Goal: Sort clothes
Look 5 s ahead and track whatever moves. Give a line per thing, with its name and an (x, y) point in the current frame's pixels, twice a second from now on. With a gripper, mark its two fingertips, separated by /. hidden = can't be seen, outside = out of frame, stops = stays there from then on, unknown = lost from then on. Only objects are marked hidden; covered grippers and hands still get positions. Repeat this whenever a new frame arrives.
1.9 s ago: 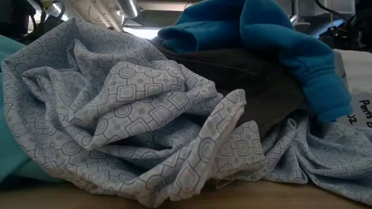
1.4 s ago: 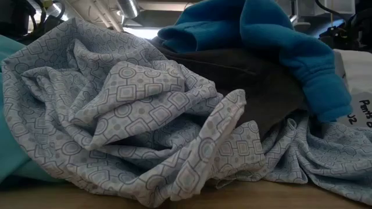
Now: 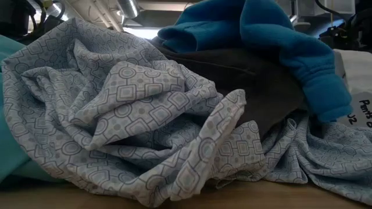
white garment with handwritten label: (356, 90) (356, 90) (356, 90) (356, 90) (356, 90) (356, 90) (356, 90) (356, 91) (356, 95) (358, 107) (358, 107)
right gripper: (325, 64)/(343, 64) (321, 58)/(339, 60) (304, 35)/(325, 45) (289, 15)/(314, 34) (288, 15)/(311, 33) (301, 11)/(316, 22) (320, 1)/(327, 2) (325, 30)/(342, 29) (334, 72)/(362, 69) (347, 107)/(369, 102) (352, 115)/(368, 112)

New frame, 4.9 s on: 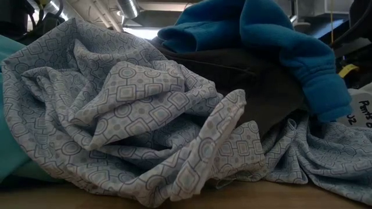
white garment with handwritten label: (358, 107) (358, 106) (352, 85) (344, 55) hidden hidden hidden hidden (179, 7) hidden hidden
blue fleece sweatshirt: (264, 44) (264, 44) (264, 45) (269, 48) (273, 50) (275, 53) (276, 55) stops
right gripper: (352, 116)/(369, 113) (354, 109)/(364, 108) (354, 68)/(362, 69) outside outside outside outside outside outside outside outside

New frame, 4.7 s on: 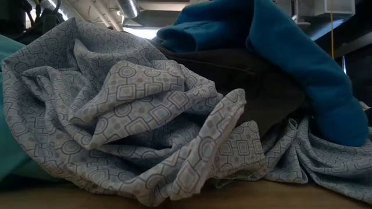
right gripper: outside outside outside (276, 7)/(284, 9) outside outside outside outside (313, 33)/(330, 40) (322, 51)/(357, 75) (331, 75)/(363, 84)

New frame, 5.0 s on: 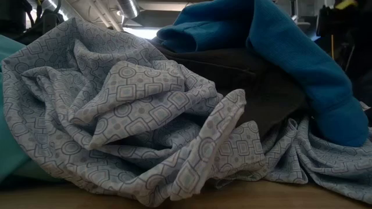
right gripper: (331, 75)/(363, 84) (331, 96)/(363, 99) (338, 109)/(362, 111) (345, 122)/(361, 122) (343, 105)/(351, 105) (329, 67)/(336, 69) outside outside outside outside outside

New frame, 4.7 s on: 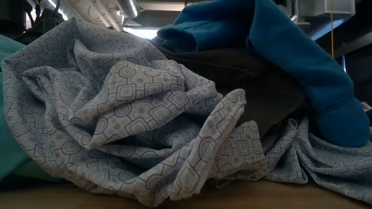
right gripper: outside outside (282, 15)/(292, 16) (310, 38)/(328, 39) (319, 73)/(350, 79) (321, 96)/(352, 99) (327, 112)/(355, 115) (337, 122)/(357, 122) (340, 101)/(356, 101) (344, 79)/(354, 79) (332, 38)/(340, 38)

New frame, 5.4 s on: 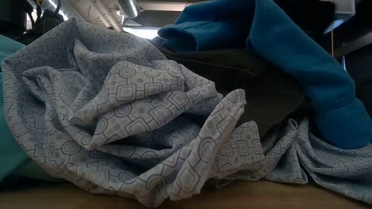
blue fleece sweatshirt: (278, 57) (278, 57) (278, 57) (278, 57) (278, 57) (278, 57) (278, 57) (278, 57) (280, 60) (281, 64) (282, 66)
right gripper: (296, 2)/(305, 2) outside outside (272, 10)/(280, 8) (273, 9)/(283, 10) outside outside outside outside outside (221, 41)/(235, 41)

